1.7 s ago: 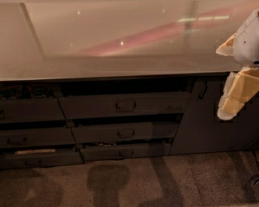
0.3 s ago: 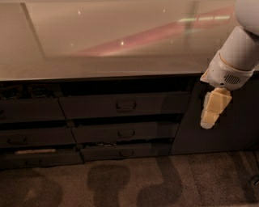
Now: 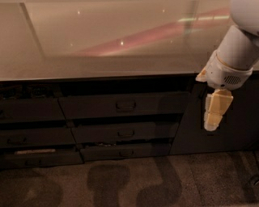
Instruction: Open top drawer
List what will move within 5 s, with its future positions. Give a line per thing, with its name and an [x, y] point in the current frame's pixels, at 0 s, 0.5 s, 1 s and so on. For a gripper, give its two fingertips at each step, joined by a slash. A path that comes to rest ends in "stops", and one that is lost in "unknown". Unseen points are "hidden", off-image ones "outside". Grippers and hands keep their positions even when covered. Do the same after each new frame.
robot gripper: [197, 79]/[210, 129] [192, 79]/[212, 130] [186, 80]/[211, 132] [178, 79]/[206, 130] [168, 75]/[196, 123] [152, 72]/[178, 114] [136, 68]/[160, 105] [136, 70]/[162, 108] [134, 81]/[163, 121] [133, 98]/[165, 138] [133, 105]/[165, 148]

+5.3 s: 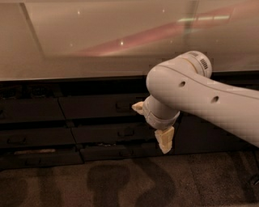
robot gripper: [133, 107]/[166, 152] [132, 105]/[165, 151] [135, 100]/[167, 143] [140, 94]/[170, 134] [144, 90]/[171, 129] [143, 90]/[171, 129] [143, 90]/[169, 130] [148, 89]/[167, 131] [149, 88]/[166, 132] [152, 86]/[168, 125] [152, 86]/[168, 123]

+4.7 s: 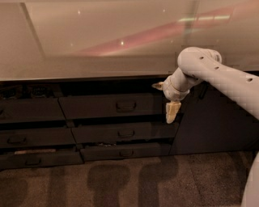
robot gripper: [153, 86]/[169, 123] [152, 87]/[168, 124] [151, 87]/[168, 125] [153, 90]/[170, 126] [155, 91]/[171, 127] [156, 91]/[170, 125] [156, 91]/[164, 118] [156, 91]/[161, 110] [156, 91]/[160, 109] [156, 91]/[160, 111] [157, 94]/[161, 115]

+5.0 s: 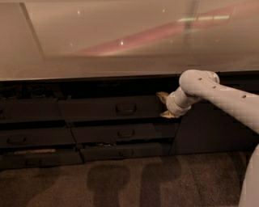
dark gray top drawer: [125, 107] [125, 109] [125, 111] [125, 111] [125, 112] [125, 113] [125, 115] [125, 117] [125, 117] [126, 118] [126, 120]
green chip bag: hidden [114, 84] [114, 84] [114, 85] [114, 87] [114, 88] [114, 90] [114, 93] [114, 93] [114, 94] [114, 96]
robot gripper: [157, 94]/[161, 115] [157, 97]/[162, 114] [157, 99]/[162, 115] [158, 101]/[162, 117] [158, 102]/[163, 118] [158, 104]/[163, 120] [159, 108]/[164, 125] [159, 111]/[164, 128] [159, 111]/[164, 128] [159, 111]/[166, 131] [158, 110]/[172, 141]

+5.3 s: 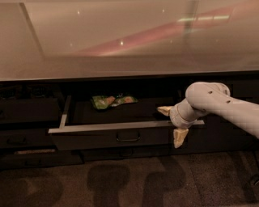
robot gripper: [158, 109]/[176, 147] [158, 107]/[176, 146] [159, 104]/[177, 145] [159, 103]/[177, 145] [160, 99]/[178, 144] [161, 93]/[180, 141] [162, 97]/[177, 135] [165, 109]/[170, 122] [166, 113]/[168, 118] [168, 114]/[169, 118] [171, 116]/[172, 119]

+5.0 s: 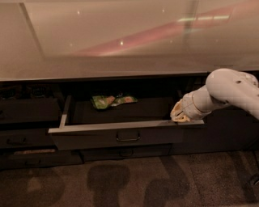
dark gray top drawer: [126, 121] [126, 122] [127, 123] [127, 127] [127, 134] [129, 148] [129, 152] stops
green chip bag: [114, 98] [114, 99] [114, 101] [114, 105] [114, 114] [114, 131] [114, 137] stops
robot gripper: [171, 116]/[172, 119] [172, 116]/[173, 119] [172, 117]/[173, 120] [169, 123]/[170, 126] [170, 133]/[171, 137] [174, 150]/[175, 154] [172, 142]/[174, 147] [168, 132]/[170, 136] [162, 132]/[164, 137] [150, 135]/[152, 139] [146, 136]/[149, 140]

